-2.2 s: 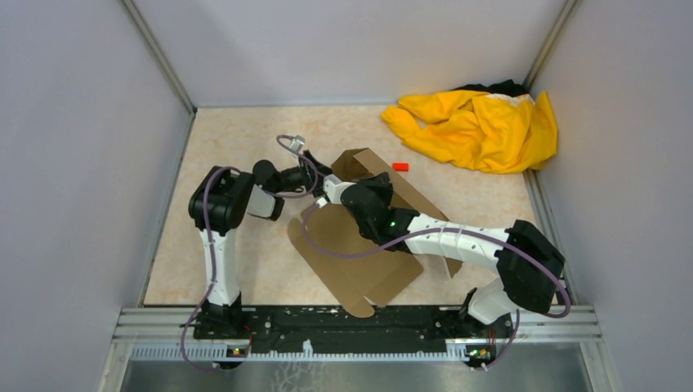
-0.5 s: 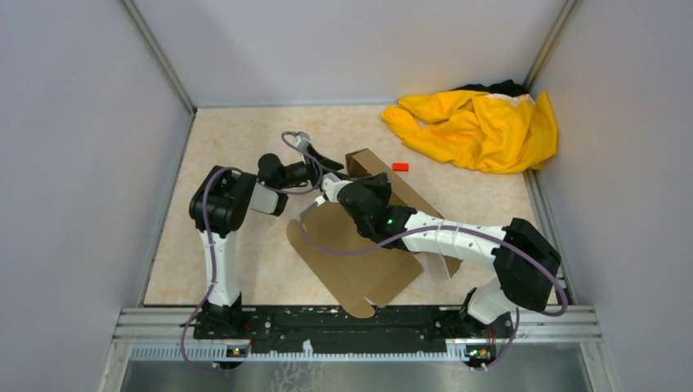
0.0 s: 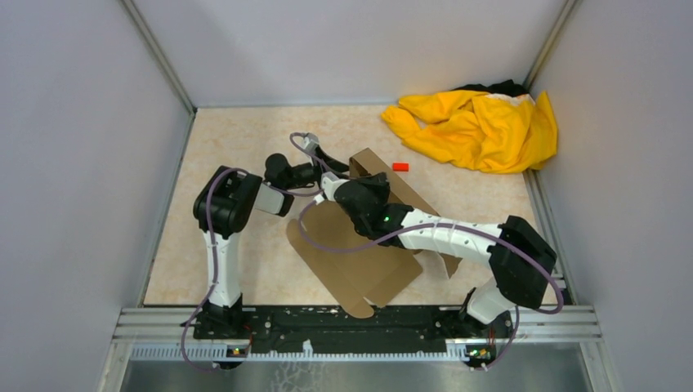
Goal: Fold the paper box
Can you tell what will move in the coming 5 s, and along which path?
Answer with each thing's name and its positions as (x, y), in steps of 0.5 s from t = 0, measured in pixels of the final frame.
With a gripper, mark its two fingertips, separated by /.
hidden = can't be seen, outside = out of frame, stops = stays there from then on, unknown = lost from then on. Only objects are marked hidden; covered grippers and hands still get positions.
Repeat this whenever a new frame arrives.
robot's left gripper: (351, 167)/(355, 178) (350, 167)/(354, 178) (346, 169)/(349, 181) (347, 167)/(349, 179) (340, 176)/(341, 184) (327, 173)/(329, 180) (343, 162)/(344, 172) (351, 165)/(353, 177) (355, 165)/(359, 175) (358, 164)/(362, 169) (355, 164)/(358, 167)

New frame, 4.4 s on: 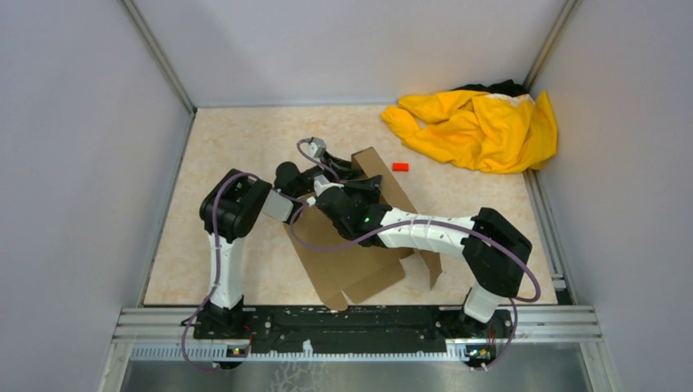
brown cardboard box: (357, 231) (358, 231) (364, 228) (380, 221) (383, 219) (380, 219) (370, 223) (362, 224) (353, 219) (356, 218) (358, 218)
robot's left gripper: (358, 164)/(362, 170) (356, 164)/(360, 167) (350, 165)/(353, 167) (345, 165)/(348, 166) (346, 164)/(348, 165) (352, 163)/(353, 163) (351, 163)/(360, 168) (356, 163)/(362, 166) stops
robot's right gripper: (378, 177)/(378, 177) (376, 177)/(376, 177) (370, 180)/(371, 177) (366, 181)/(371, 172) (402, 138)/(413, 133) (408, 160)/(416, 157) (405, 176)/(411, 174) (396, 179)/(402, 178) (389, 198)/(393, 196) (391, 196)/(395, 195) (396, 197)/(401, 196)

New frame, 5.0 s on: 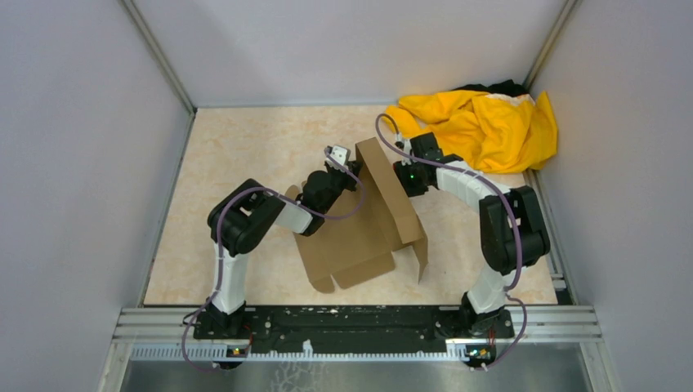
brown cardboard box: (358, 218) (350, 215) (339, 208) (336, 204) (339, 201) (338, 199) (335, 198) (319, 195) (312, 198) (315, 198) (321, 200)
robot's left gripper: (359, 162)/(361, 163) (360, 163)/(368, 167) (361, 157)/(372, 163) (364, 158)/(368, 160) (365, 159)/(367, 160) (365, 158)/(368, 160) (357, 155)/(368, 160) (338, 158)/(348, 163) (337, 171)/(347, 175) (338, 182)/(347, 186) (314, 170)/(326, 173)
robot's right gripper: (395, 197)/(401, 196) (392, 200)/(397, 199) (385, 198)/(390, 197) (382, 197)/(387, 196) (387, 175)/(393, 174) (385, 160)/(391, 159) (373, 164)/(378, 164) (359, 170)/(363, 169) (351, 174)/(355, 173) (348, 173)/(351, 172) (353, 179)/(357, 178)

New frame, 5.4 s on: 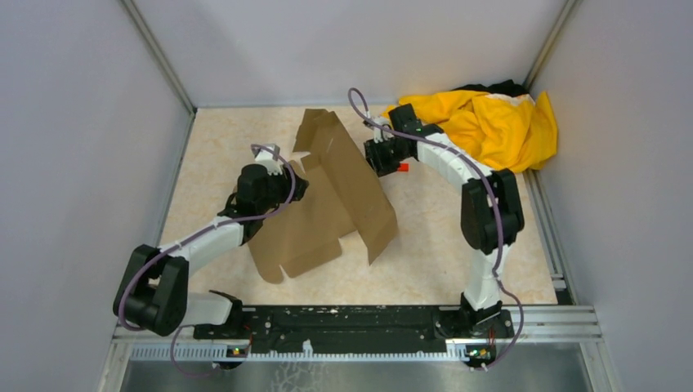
brown cardboard box: (323, 200) (318, 201) (308, 203) (306, 203) (306, 203) (306, 203) (309, 202) (308, 202) (312, 208) (310, 213) (313, 214)
robot's left gripper: (295, 182)/(307, 182) (300, 191)/(312, 191) (301, 144)/(321, 148) (300, 176)/(320, 173) (306, 193)/(324, 190) stops
robot's right gripper: (364, 179)/(370, 178) (366, 181)/(371, 179) (356, 190)/(361, 187) (360, 178)/(367, 175) (356, 170)/(366, 166) (353, 169)/(364, 164) (351, 170)/(362, 166) (348, 173)/(358, 169) (370, 182)/(378, 179) (374, 195)/(381, 192) (371, 184)/(371, 184)

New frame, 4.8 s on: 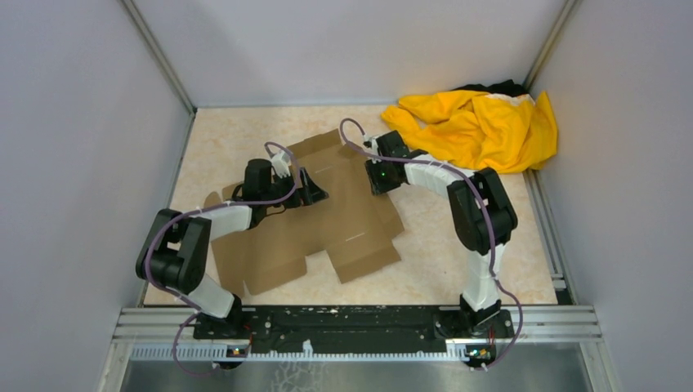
brown cardboard box: (307, 214) (321, 215) (342, 224) (350, 222) (355, 217) (354, 222) (353, 224) (354, 223) (355, 223) (352, 223) (351, 228)
robot's left gripper: (309, 197)/(327, 194) (296, 180)/(314, 177) (268, 148)/(284, 143) (289, 153)/(298, 147) (310, 142)/(318, 141) (319, 162)/(325, 163) (320, 158)/(324, 165) (331, 165)/(334, 173) (330, 167)/(332, 175) (306, 154)/(311, 155) (322, 142)/(328, 144)
robot's right gripper: (374, 192)/(380, 190) (387, 177)/(387, 177) (391, 172)/(391, 172) (392, 168)/(392, 168) (386, 166)/(386, 166) (385, 171)/(385, 171) stops

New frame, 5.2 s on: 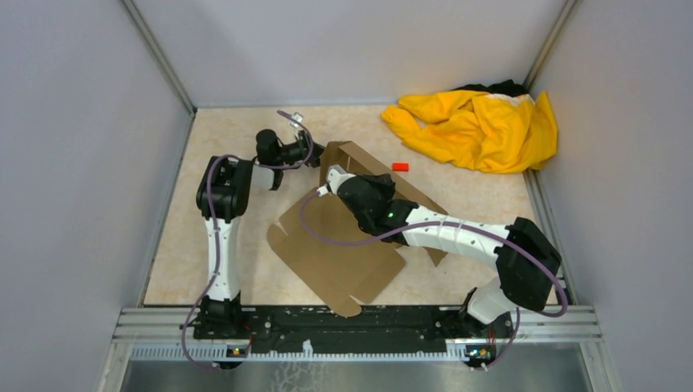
brown cardboard box: (351, 228) (355, 239) (358, 248) (361, 254) (362, 256) (363, 257) (364, 258) (364, 258) (361, 257) (356, 259) (353, 258)
robot's left gripper: (333, 152)/(338, 156) (330, 171)/(335, 176) (325, 181)/(329, 186) (322, 194)/(326, 197) (320, 197)/(324, 200) (318, 199)/(323, 202) (317, 199)/(322, 203) (321, 203)/(325, 208) (326, 206)/(331, 212) (326, 200)/(338, 212) (325, 195)/(338, 206)
robot's right gripper: (387, 174)/(387, 174) (388, 177)/(388, 177) (383, 184)/(383, 184) (384, 189)/(384, 189) (383, 190)/(383, 190) (383, 190)/(383, 190) (383, 190)/(383, 190) (383, 190)/(383, 190) (379, 194)/(379, 194) (375, 204)/(375, 204) (373, 205)/(373, 205)

